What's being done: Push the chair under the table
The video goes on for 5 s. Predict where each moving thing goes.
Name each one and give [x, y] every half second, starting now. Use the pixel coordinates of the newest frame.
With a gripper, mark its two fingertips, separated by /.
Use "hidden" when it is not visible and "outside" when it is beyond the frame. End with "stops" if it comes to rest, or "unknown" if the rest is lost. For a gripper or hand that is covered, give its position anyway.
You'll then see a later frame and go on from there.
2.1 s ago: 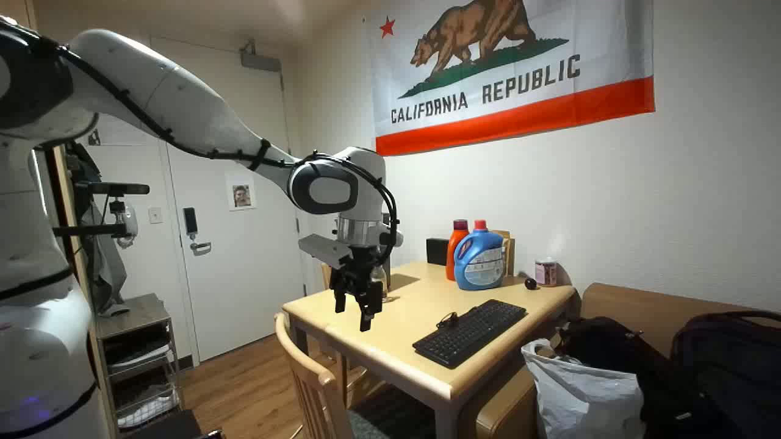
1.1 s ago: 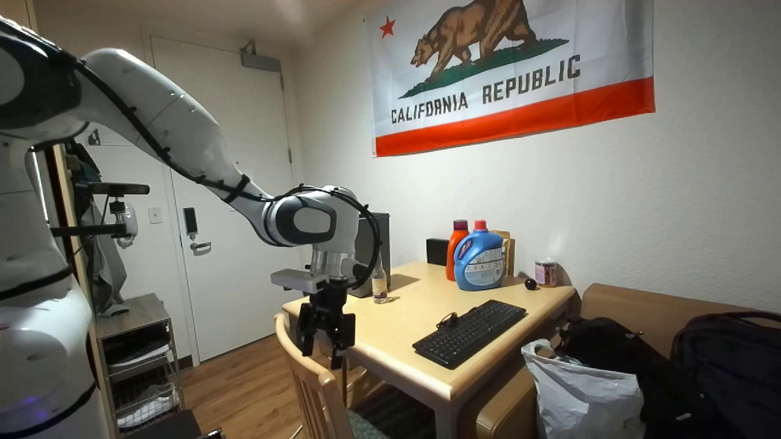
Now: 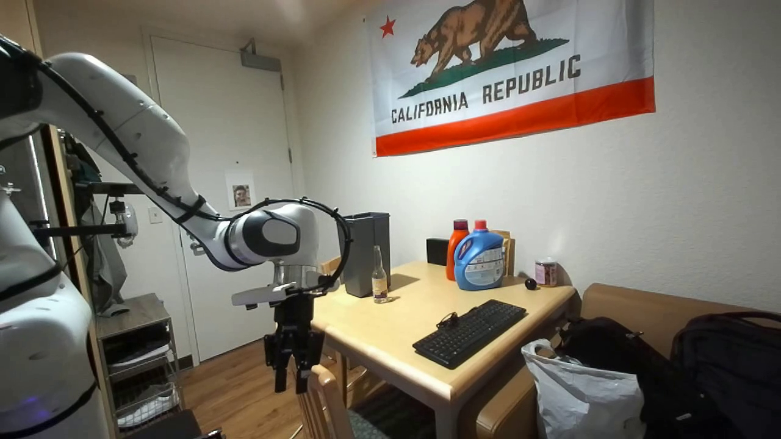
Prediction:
gripper: [301, 391]/[281, 390] [300, 390]/[286, 390] [311, 383]/[279, 386] [315, 382]/[281, 385] [310, 397]/[275, 401] [298, 413]/[267, 414] [310, 410]/[280, 412] [313, 425]/[292, 425] [308, 430]/[305, 430] [307, 426]/[306, 426] [306, 423]/[306, 423]

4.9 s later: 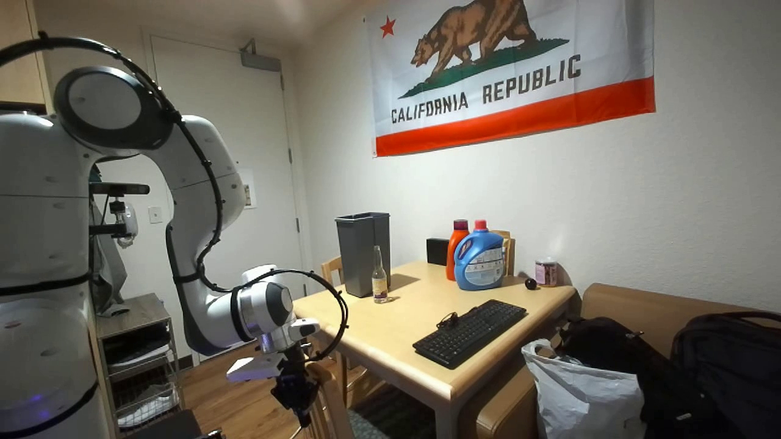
wooden slat-back chair: [340, 400] [340, 400] [340, 400] [342, 399] [344, 398] [347, 398] [350, 397] [356, 395] [367, 393] [376, 390] [384, 387]
gripper: [306, 423]/[306, 423] [305, 426]/[305, 426] [302, 429]/[302, 429] [305, 417]/[305, 417] [305, 417]/[304, 417] [305, 417]/[305, 416] [307, 414]/[306, 414] [318, 409]/[318, 409] [342, 402]/[342, 402] [359, 396]/[359, 396] [372, 390]/[371, 390]

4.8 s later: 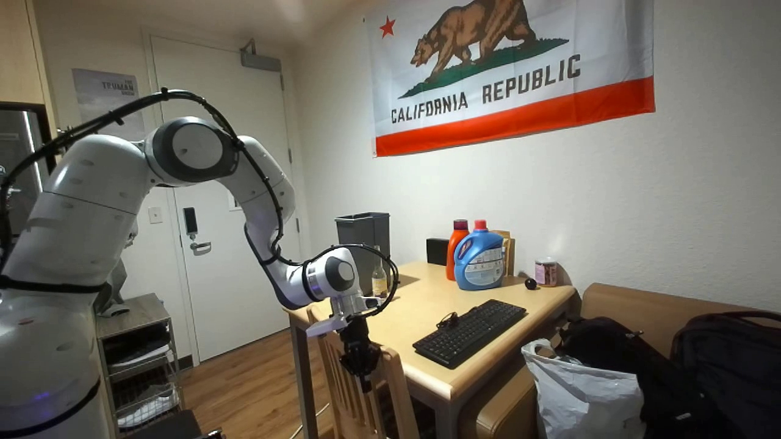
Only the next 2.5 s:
gripper: [367, 392]/[367, 392] [372, 390]/[372, 390] [373, 390]/[371, 391] [344, 414]/[325, 416] [308, 415]/[282, 417] [336, 379]/[311, 382]

